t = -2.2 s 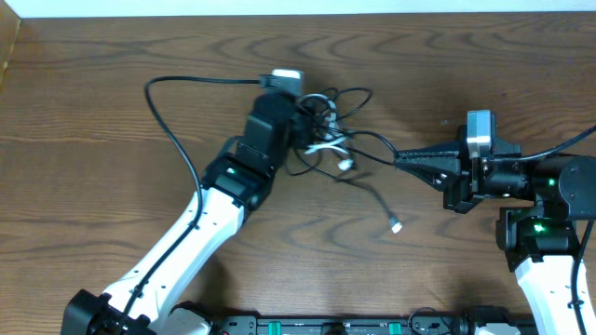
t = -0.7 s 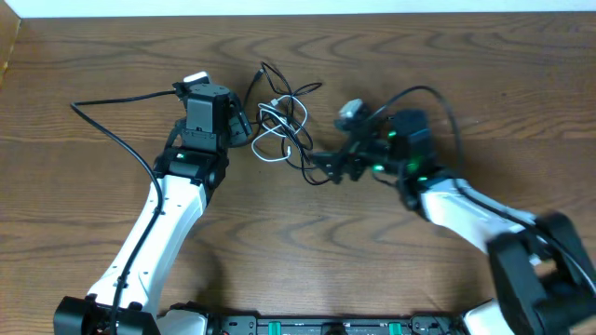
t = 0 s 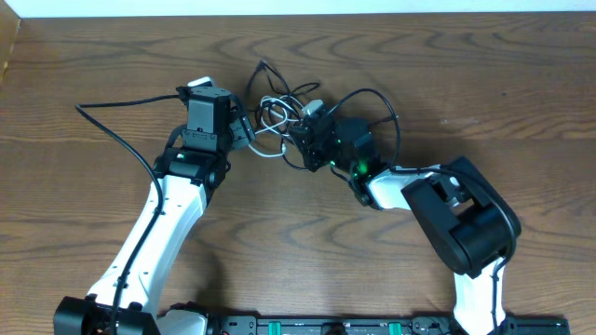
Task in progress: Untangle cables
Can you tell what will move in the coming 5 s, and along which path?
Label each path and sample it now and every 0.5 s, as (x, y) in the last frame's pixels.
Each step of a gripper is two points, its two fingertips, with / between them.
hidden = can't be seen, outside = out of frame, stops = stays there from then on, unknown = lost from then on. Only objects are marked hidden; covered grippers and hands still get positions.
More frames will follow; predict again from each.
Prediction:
white cable: (276, 124) (300, 99) (333, 100) (325, 108) (298, 139) (301, 144) (300, 144) (283, 147) (286, 157) (304, 170) (322, 180)
long black cable: (281, 108) (304, 104) (324, 108) (324, 114) (314, 131) (312, 135) (304, 131) (284, 122) (294, 135) (324, 164) (327, 169)
short black cable: (290, 131) (312, 125) (326, 128) (326, 131) (321, 147) (326, 144) (333, 140) (340, 141) (335, 144) (321, 147) (319, 156)
robot's left gripper: (205, 125)/(240, 114) (256, 120)/(288, 128) (292, 95)/(324, 117) (299, 88)/(340, 112) (254, 74)/(305, 82) (243, 76)/(295, 80) (239, 78)/(290, 81) (222, 80)/(237, 79) (257, 80)/(261, 80) (307, 97)/(310, 98) (325, 103)/(328, 106)
robot's right gripper: (292, 130)/(292, 130) (322, 102)/(322, 102) (345, 105)/(345, 105) (339, 108)/(339, 108) (312, 139)/(312, 139) (323, 144)/(323, 144) (368, 140)/(368, 140) (436, 128)/(436, 128) (406, 134)/(444, 122) (363, 153)/(392, 123) (336, 169)/(349, 143)

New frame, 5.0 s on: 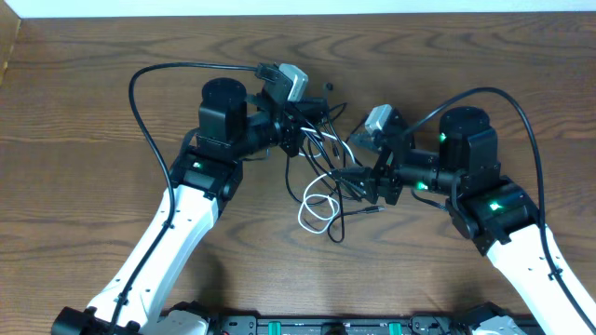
white cable: (322, 180) (345, 167) (368, 154) (350, 143) (304, 138) (268, 144) (292, 150) (312, 155) (318, 159) (325, 162) (329, 163)
long black cable: (327, 169) (326, 166) (326, 163) (307, 154) (293, 152) (297, 159) (312, 165) (327, 170) (334, 175) (340, 180) (340, 186)
short black cable: (319, 156) (336, 155) (353, 155) (360, 153) (351, 161) (337, 174) (348, 179) (358, 185) (363, 188) (367, 192) (369, 193)
robot's left gripper: (325, 103)/(328, 106) (329, 107)/(332, 110) (315, 105)/(319, 108) (267, 104)/(271, 105) (236, 100)/(240, 100) (249, 103)/(252, 104) (296, 115)/(299, 117) (327, 121)/(329, 123) (338, 120)/(340, 123) (347, 120)/(349, 123) (325, 105)/(354, 136)
robot's right gripper: (336, 169)/(349, 143) (358, 140)/(358, 140) (423, 129)/(423, 129) (488, 135)/(488, 135) (514, 138)/(524, 141) (444, 132)/(485, 125) (394, 159)/(419, 130) (355, 178)/(370, 141) (347, 174)/(357, 145) (341, 161)/(343, 154) (344, 153)/(344, 153)

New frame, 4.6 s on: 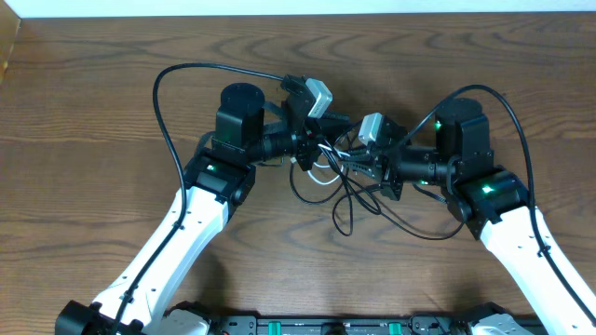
white cable: (326, 163) (330, 163) (333, 162) (338, 160) (342, 158) (341, 158) (340, 164) (384, 134) (444, 97) (511, 100) (565, 137)
long black cable: (342, 181) (340, 188) (337, 195) (330, 207) (323, 219) (318, 224) (321, 214) (323, 204) (323, 197) stops
short black cable: (368, 193) (370, 194) (371, 195) (366, 199) (362, 202) (354, 207) (353, 203) (350, 200) stops
robot's left gripper: (349, 120)/(351, 123) (317, 106)/(350, 134) (304, 129)/(337, 155) (268, 167)/(304, 191) (269, 172)/(297, 208) (259, 166)/(284, 209) (263, 142)/(297, 174) (255, 126)/(288, 149) stops
robot's right gripper: (342, 158)/(342, 158) (346, 149)/(346, 149) (378, 125)/(378, 125) (376, 127)/(376, 127) (377, 127)/(377, 127) (377, 127)/(377, 127) (371, 151)/(371, 151) (415, 110)/(415, 110) (504, 55)/(504, 55) outside outside

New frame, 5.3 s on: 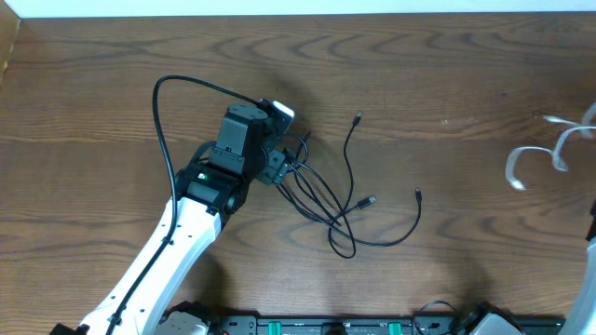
long black cable: (322, 197) (322, 197) (322, 197) (322, 197) (324, 198) (319, 196) (319, 195) (319, 194) (319, 194) (311, 180) (325, 166)
short black cable: (347, 198) (347, 198) (347, 198) (347, 198) (347, 198) (347, 198) (347, 198) (347, 197) (347, 196) (348, 195) (359, 178)
robot's left gripper: (252, 128)/(286, 149) (251, 130)/(285, 152) (254, 131)/(287, 153) (258, 133)/(289, 153) (274, 132)/(303, 154) (278, 128)/(306, 150) (259, 126)/(289, 145) (259, 127)/(287, 145) (268, 127)/(296, 145) (261, 133)/(287, 150) (286, 147)/(308, 168)
robot's right gripper: outside outside outside (483, 103)/(520, 91) (350, 161)/(374, 125) (308, 195)/(328, 156) (315, 171)/(340, 132) (299, 197)/(315, 152) (298, 186)/(300, 181) (292, 157)/(292, 157) (335, 125)/(335, 125)

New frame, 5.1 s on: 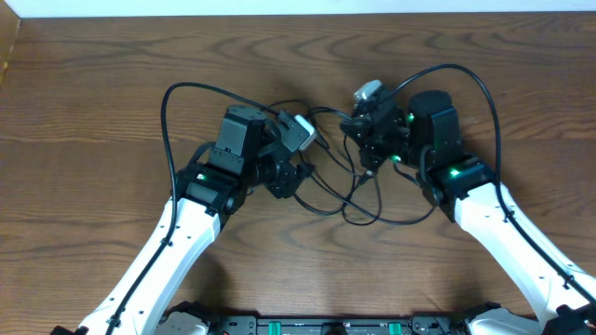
long black cable: (329, 164) (331, 162) (330, 162) (329, 163) (326, 163) (324, 163) (318, 161) (302, 147) (285, 139) (277, 138) (277, 138)
short black cable: (361, 174) (362, 172) (363, 170) (364, 168) (363, 167) (361, 166) (361, 172) (359, 177) (351, 170) (347, 170) (351, 167)
robot's left gripper: (294, 144)/(314, 167) (298, 128)/(319, 152) (287, 119)/(310, 141) (303, 123)/(313, 133) (302, 101)/(325, 121) (296, 90)/(336, 114) (300, 88)/(303, 90) (259, 65)/(262, 66) (198, 41)/(202, 41) stops
robot's right gripper: (344, 125)/(344, 125) (338, 126)/(338, 126) (349, 122)/(349, 122) (343, 134)/(343, 134) (348, 129)/(348, 129) (354, 131)/(354, 131) (364, 117)/(364, 117) (401, 101)/(401, 101) (377, 136)/(389, 127) (340, 172)/(359, 145) (350, 162)/(350, 162)

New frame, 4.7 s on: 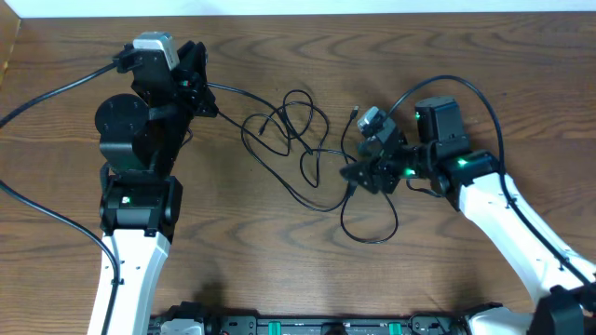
long black cable: (277, 138) (277, 138) (289, 138) (291, 146) (291, 151) (288, 151) (285, 148) stops
short black cable: (347, 170) (354, 165) (441, 105) (470, 115) (489, 121) (499, 125) (518, 131) (536, 138) (556, 134) hidden hidden
robot's left gripper: (196, 44)/(200, 44) (197, 50)/(200, 50) (196, 55)/(200, 55) (192, 64)/(195, 64) (180, 83)/(183, 83) (162, 96)/(164, 95) (104, 131)/(107, 130) (103, 134)/(106, 133) (136, 124)/(138, 123) (151, 120)/(154, 119) (155, 119)/(157, 118)
robot's right gripper: (343, 169)/(353, 155) (379, 134)/(379, 134) (524, 85)/(524, 85) (587, 85)/(587, 85) outside outside outside outside outside outside outside

